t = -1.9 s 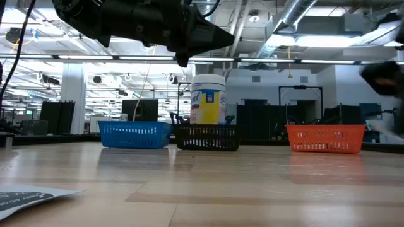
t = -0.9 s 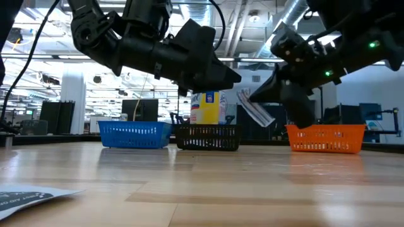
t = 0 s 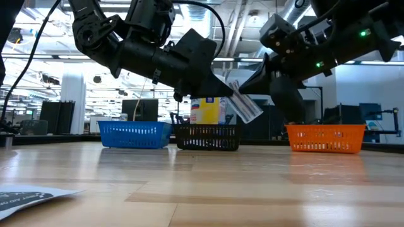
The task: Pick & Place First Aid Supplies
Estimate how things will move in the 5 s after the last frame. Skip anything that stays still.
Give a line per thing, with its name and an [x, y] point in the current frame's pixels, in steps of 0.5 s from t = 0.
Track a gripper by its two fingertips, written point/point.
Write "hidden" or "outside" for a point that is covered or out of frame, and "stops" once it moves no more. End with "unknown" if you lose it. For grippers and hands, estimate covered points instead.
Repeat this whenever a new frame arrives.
wrapped adhesive bandage strips: [242, 102] [242, 102] [242, 102] [244, 98] [246, 92] [247, 91] [246, 92] [243, 90] [208, 89] [164, 89] [151, 102]
robot's left gripper: [231, 93]/[232, 93] [232, 93]/[232, 93] [233, 92]/[233, 92] [239, 76]/[239, 76] [238, 77]/[238, 77] [238, 79]/[238, 79] [237, 80]/[237, 80] [237, 80]/[237, 80] [189, 65]/[189, 65] [147, 70]/[148, 71] [145, 92]/[146, 92]
robot's right gripper: [240, 91]/[240, 91] [245, 90]/[246, 84] [245, 79]/[246, 76] [242, 89]/[243, 89] [241, 77]/[241, 77] [243, 78]/[243, 78] [245, 82]/[245, 82] [250, 89]/[250, 89] [258, 100]/[257, 99] stops

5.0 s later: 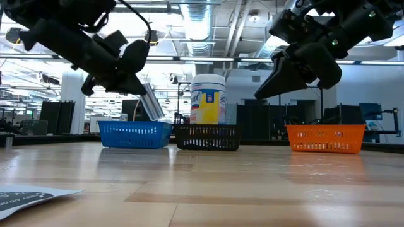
wrapped adhesive bandage strips: [151, 102] [147, 116] hidden hidden hidden hidden hidden hidden hidden hidden hidden
white first aid wipe packet: hidden hidden hidden hidden hidden hidden hidden [365, 163] [365, 163] [362, 162] [340, 157]
robot's left gripper: [145, 92]/[146, 92] [144, 104]/[147, 103] [144, 85]/[149, 84] [146, 83]/[150, 80] [148, 86]/[152, 84] [148, 86]/[153, 83] stops
robot's right gripper: [256, 97]/[256, 97] [255, 97]/[255, 96] [256, 96]/[256, 96] [286, 91]/[281, 90] outside outside outside [313, 111]/[306, 108] [363, 142]/[352, 141] [373, 176]/[354, 170] [341, 160]/[340, 160]

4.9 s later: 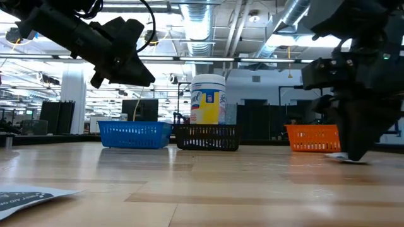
white first aid wipe packet: [347, 157] [311, 155] [276, 153] [248, 147] [248, 130] [249, 112] [249, 102] hidden hidden hidden hidden
robot's left gripper: [150, 84]/[155, 81] [151, 83]/[155, 80] [151, 83]/[155, 80] [151, 83]/[155, 80] [152, 84]/[156, 81] [152, 84]/[156, 81] [152, 83]/[157, 80] [152, 83]/[157, 80] [172, 51]/[173, 46] [166, 24]/[165, 17] [19, 97]/[8, 83]
robot's right gripper: [352, 169]/[347, 167] [251, 106]/[250, 106] [246, 103]/[245, 104] [250, 120]/[252, 123] [246, 152]/[249, 152] [259, 148]/[259, 148] [229, 88]/[229, 88] [222, 114]/[224, 112] [270, 75]/[265, 74] [308, 55]/[301, 58] [309, 60]/[303, 63]

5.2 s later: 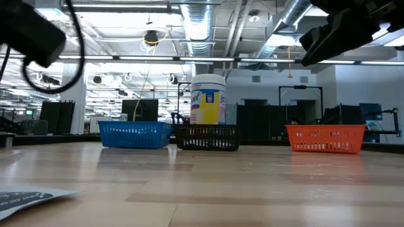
white first aid wipe packet: hidden hidden hidden hidden hidden [52, 154] [199, 71] hidden hidden hidden hidden
robot's left gripper: outside outside outside outside outside [45, 161]/[45, 161] [191, 74]/[191, 74] [196, 122]/[199, 123] [207, 80]/[212, 78] [170, 68]/[168, 58] [33, 127]/outside
robot's right gripper: [309, 61]/[303, 63] [307, 62]/[301, 65] [301, 65]/[296, 68] stops

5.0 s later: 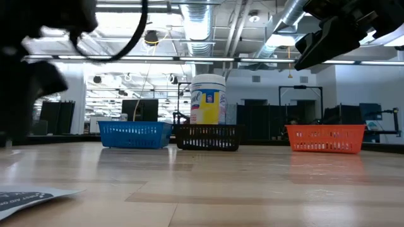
white first aid wipe packet: hidden hidden hidden hidden [78, 165] [78, 165] [77, 165] [80, 163] [106, 152] [181, 117] hidden
robot's left gripper: [33, 127]/outside outside outside outside [163, 105]/[163, 105] [86, 130]/[76, 125] [97, 139]/[87, 138] [85, 164]/[75, 166] [115, 153]/[114, 153] [202, 89]/[202, 89] [197, 113]/[200, 113]

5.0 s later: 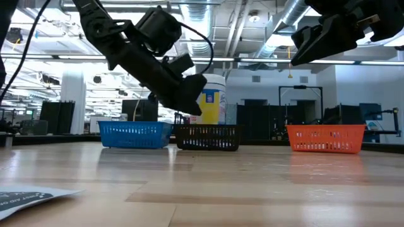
white first aid wipe packet: hidden hidden hidden hidden hidden hidden hidden [4, 160] [18, 158] [52, 153] [121, 143]
robot's left gripper: [197, 113]/[200, 113] [207, 105]/[211, 103] [44, 99]/[37, 91] outside outside outside outside [50, 143]/[50, 142] [15, 156]/[8, 156] [67, 158]/[67, 158] [125, 140]/[125, 140]
robot's right gripper: [298, 62]/[292, 63] [298, 62]/[292, 63] [293, 54]/[287, 56] [293, 55]/[288, 57] [294, 55]/[288, 57] [294, 55]/[288, 57] [293, 55]/[287, 56] [291, 51]/[285, 53] [291, 52]/[286, 54] [291, 52]/[286, 54] [256, 49]/[253, 52]

